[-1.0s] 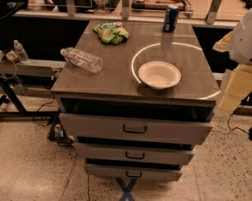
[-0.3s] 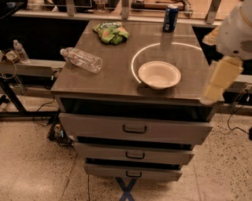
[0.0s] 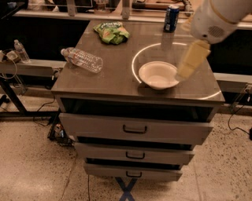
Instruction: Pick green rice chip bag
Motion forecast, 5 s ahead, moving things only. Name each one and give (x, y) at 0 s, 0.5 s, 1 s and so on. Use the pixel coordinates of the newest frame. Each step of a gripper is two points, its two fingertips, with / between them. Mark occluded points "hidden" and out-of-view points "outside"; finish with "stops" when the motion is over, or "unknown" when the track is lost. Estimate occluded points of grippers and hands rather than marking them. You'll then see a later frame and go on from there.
green rice chip bag: (111, 33) (111, 33) (111, 33) (111, 33) (111, 33) (111, 33) (111, 33) (110, 32) (108, 32) (106, 31) (107, 27)
robot gripper: (179, 80)/(182, 27) (150, 54)/(157, 8) (136, 46)/(148, 6) (121, 47)/(135, 11) (106, 47)/(123, 16) (103, 42)/(119, 18) (106, 41)/(119, 22) (107, 41)/(118, 25) (106, 40)/(115, 27) (107, 38)/(111, 27) (108, 32)/(111, 21)

